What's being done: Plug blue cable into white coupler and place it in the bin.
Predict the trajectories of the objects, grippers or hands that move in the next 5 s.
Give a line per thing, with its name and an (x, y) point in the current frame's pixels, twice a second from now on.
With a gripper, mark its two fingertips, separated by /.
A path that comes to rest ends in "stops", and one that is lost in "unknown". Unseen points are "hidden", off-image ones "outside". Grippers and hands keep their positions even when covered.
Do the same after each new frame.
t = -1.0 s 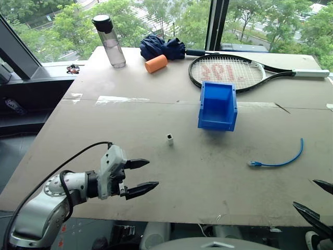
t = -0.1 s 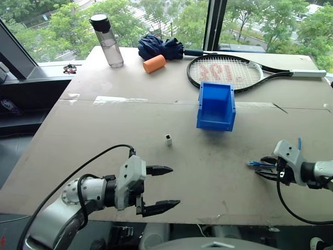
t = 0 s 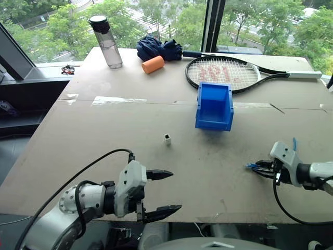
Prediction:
blue network cable: (278, 162) (265, 158) (253, 153) (241, 150) (241, 150) (242, 149) (249, 144) (258, 139) (263, 131) (268, 123) (265, 114)
left gripper: (174, 174)/(182, 206) (182, 159)/(190, 188) (190, 144)/(197, 170) (198, 140)/(204, 158) (212, 151)/(213, 155) (215, 150)/(216, 154) (217, 149)/(217, 153) (219, 146)/(220, 150) (203, 143)/(204, 148) (187, 139)/(188, 145) (179, 140)/(181, 146)
right gripper: (255, 162)/(252, 169) (248, 159)/(242, 171) (241, 155)/(232, 174) (251, 166)/(238, 186) (267, 171)/(247, 187) (237, 160)/(222, 168) (219, 140)/(214, 143) (223, 136)/(219, 137) (226, 128)/(223, 130) (230, 121)/(227, 123) (223, 119)/(219, 121)

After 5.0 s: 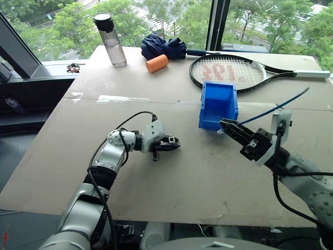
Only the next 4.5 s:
blue network cable: (265, 114) (227, 113) (222, 110) (215, 110) (209, 110) (205, 111) (207, 110) (216, 104) (224, 99) (228, 96)
white coupler: (172, 140) (197, 144) (197, 147) hidden hidden (193, 151) (196, 146) (205, 135) (214, 123) (217, 118)
left gripper: (179, 140)/(181, 146) (203, 144)/(204, 152) (203, 147)/(204, 155) (203, 148)/(205, 155) (203, 148)/(205, 155) (205, 147)/(208, 158) (202, 143)/(206, 158) (190, 136)/(199, 152) (179, 128)/(192, 147) (176, 124)/(190, 144)
right gripper: (223, 119)/(219, 121) (198, 132)/(195, 136) (196, 136)/(194, 140) (194, 138)/(191, 142) (193, 140)/(189, 143) (193, 141)/(190, 145) (201, 136)/(196, 141) (225, 121)/(215, 129) (248, 106)/(234, 117) (264, 108)/(247, 123)

